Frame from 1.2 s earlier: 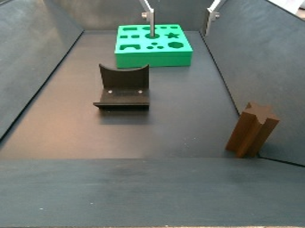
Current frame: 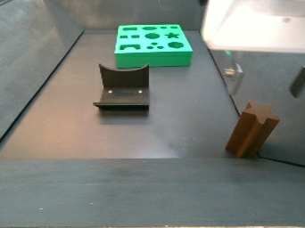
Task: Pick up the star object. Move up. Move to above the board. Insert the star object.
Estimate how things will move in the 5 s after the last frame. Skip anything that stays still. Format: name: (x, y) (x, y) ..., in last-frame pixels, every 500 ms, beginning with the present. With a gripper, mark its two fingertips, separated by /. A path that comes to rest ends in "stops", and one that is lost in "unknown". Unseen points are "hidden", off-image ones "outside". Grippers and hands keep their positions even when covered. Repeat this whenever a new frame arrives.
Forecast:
brown star-shaped peg: (252, 129) (252, 129) (252, 129) (252, 129) (253, 129) (256, 121) (262, 103) (273, 75) (286, 40) (293, 16) (293, 10)
gripper: (235, 91)/(289, 93) (235, 103)/(286, 106) (231, 125)/(276, 124) (241, 125)/(261, 124) (241, 125)/(261, 124) (241, 120)/(262, 119) (249, 101)/(272, 101) (259, 68)/(284, 72) (277, 31)/(303, 36) outside outside

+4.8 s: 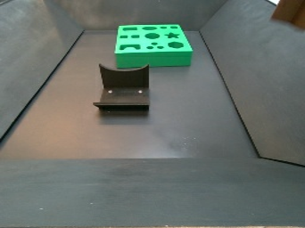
brown star-shaped peg: (293, 10) hidden hidden hidden hidden hidden hidden (175, 2) (175, 6) (174, 12) (173, 16)
gripper: outside outside outside outside outside outside outside outside outside (164, 8)/(176, 10) (166, 14)/(178, 16)

